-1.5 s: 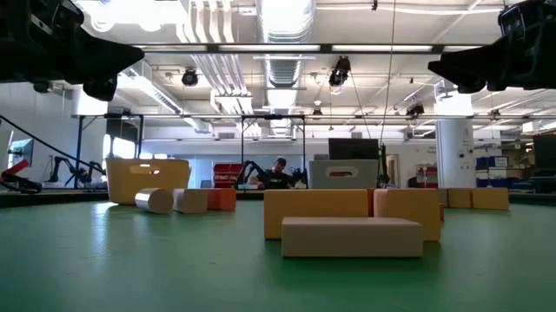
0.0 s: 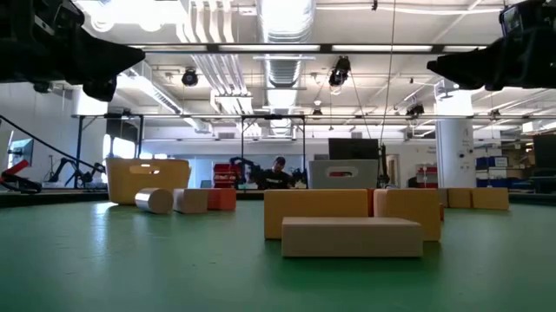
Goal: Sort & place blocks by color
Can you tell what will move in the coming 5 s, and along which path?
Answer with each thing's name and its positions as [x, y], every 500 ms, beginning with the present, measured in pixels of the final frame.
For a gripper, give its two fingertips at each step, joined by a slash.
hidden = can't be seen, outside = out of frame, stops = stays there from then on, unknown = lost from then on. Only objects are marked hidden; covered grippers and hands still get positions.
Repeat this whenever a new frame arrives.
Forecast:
robot's left gripper: [144, 65]/[144, 65] [146, 65]/[146, 65] [150, 64]/[150, 64] [149, 47]/[149, 47] [159, 23]/[159, 23] [208, 27]/[208, 27] [212, 94]/[212, 94] [202, 145]/[201, 145] [225, 166]/[213, 170] [230, 186]/[219, 191] [227, 189]/[217, 193]
robot's right gripper: [438, 76]/[428, 77] [438, 73]/[428, 78] [437, 66]/[429, 85] [439, 39]/[428, 60] [438, 30]/[429, 51] [435, 34]/[428, 54] [434, 41]/[427, 60] [433, 45]/[427, 63] stops

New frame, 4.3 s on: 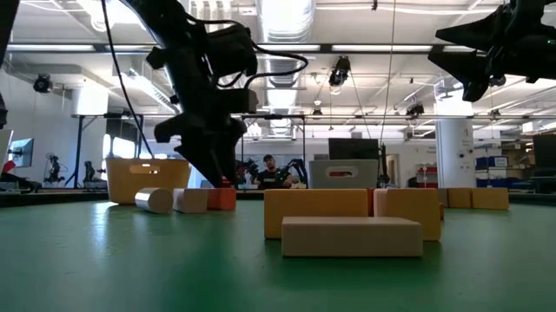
red rectangular block: [220, 199] [222, 198] [226, 198] [228, 198] [228, 198] [228, 198] [228, 198] [232, 198] stops
robot's left gripper: [231, 180]/[220, 185] [229, 187]/[218, 192] [230, 185]/[225, 187] [261, 136]/[261, 136] [238, 158]/[232, 161] [240, 175]/[235, 183] [233, 187]/[230, 193] [236, 185]/[235, 188] [250, 142]/[250, 142] [244, 151]/[244, 152] [242, 198]/[241, 207]
robot's right gripper: [432, 49]/[426, 67] [432, 49]/[426, 67] [431, 56]/[426, 73] [430, 49]/[427, 68] [429, 56]/[426, 71] [428, 60]/[426, 75] [428, 61]/[426, 75] [428, 61]/[426, 75] [428, 65]/[426, 79] [428, 65]/[426, 79] [426, 71]/[425, 84]

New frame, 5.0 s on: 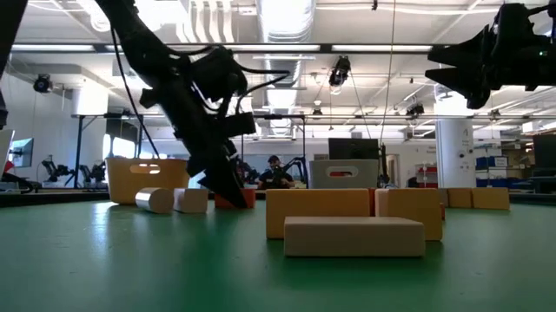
red rectangular block: [235, 198] [255, 145] [266, 116] hidden hidden hidden hidden hidden hidden hidden hidden
robot's left gripper: [243, 198]/[242, 207] [247, 189]/[247, 192] [241, 54]/[243, 43] outside outside outside outside outside [214, 5]/outside [230, 53]/[228, 44] [224, 72]/[222, 71]
robot's right gripper: [426, 71]/[425, 84] [426, 72]/[425, 84] [426, 73]/[425, 81] [426, 74]/[425, 83] [426, 73]/[425, 80] [428, 50]/[427, 60] [430, 42]/[430, 50] [435, 29]/[432, 35] [440, 15]/[437, 22] [438, 20]/[435, 26] [436, 25]/[433, 30]

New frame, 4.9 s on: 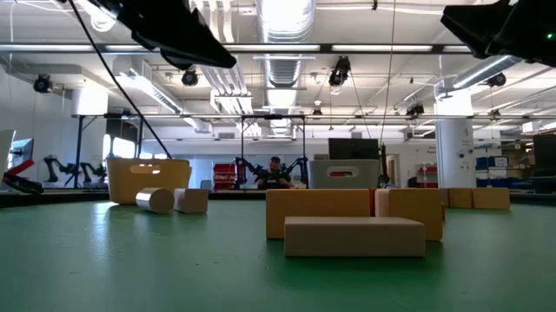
robot's left gripper: [231, 63]/[229, 60] [204, 71]/[204, 71] [200, 46]/[200, 46] [209, 11]/[209, 11] [209, 11]/[209, 11] [209, 10]/[209, 10] [211, 16]/[211, 16] [219, 24]/[219, 24] [223, 17]/[223, 17] outside outside
robot's right gripper: [437, 25]/[434, 30] [436, 25]/[433, 35] outside/[437, 17] outside/[418, 14] [351, 14]/[353, 34] [407, 104]/[419, 110] [402, 115]/[413, 119] [411, 138]/[420, 139] [413, 142]/[422, 142] stops

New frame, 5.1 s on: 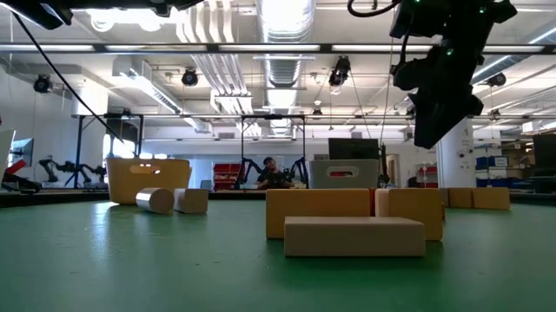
beige rectangular block: [432, 198] [432, 198] [432, 198] [431, 198] [426, 194] [411, 168] [388, 142] [363, 162] [347, 174] hidden hidden
robot's right gripper: [418, 143]/[426, 145] [420, 153]/[434, 154] [418, 184]/[429, 178] [427, 209]/[436, 199] [422, 205]/[427, 201] [410, 176]/[416, 175] [370, 116]/[376, 117] [351, 150]/[350, 149] [350, 182]/[350, 181] [345, 159]/[347, 158] [340, 95]/[343, 101]

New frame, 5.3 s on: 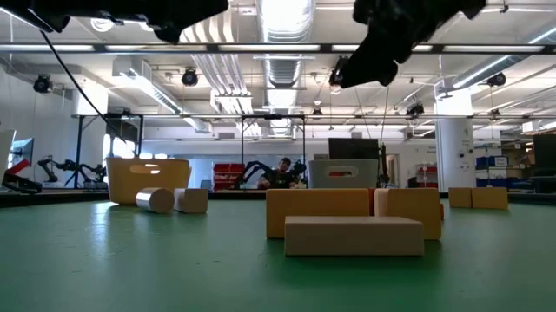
long yellow block: [317, 214] [317, 214] [317, 214] [317, 214] [317, 214] [318, 208] [307, 159] hidden hidden hidden hidden
robot's left gripper: [227, 4]/[227, 4] [270, 44]/[270, 44] [274, 32]/[270, 15] [314, 131]/[316, 114] [320, 176]/[326, 170] [296, 211]/[299, 206] [289, 173]/[290, 166] [219, 101]/[222, 98] [145, 146]/[153, 149] [141, 165]/[152, 171] [175, 121]/[186, 123]
robot's right gripper: [344, 73]/[343, 83] [379, 67]/[375, 75] [392, 33]/[386, 45] [387, 14]/[381, 25] [388, 14]/[381, 24] [387, 15]/[381, 25] [387, 15]/[381, 24] [387, 14]/[381, 24] [384, 21]/[380, 28] [384, 22]/[380, 29] [385, 47]/[383, 60]

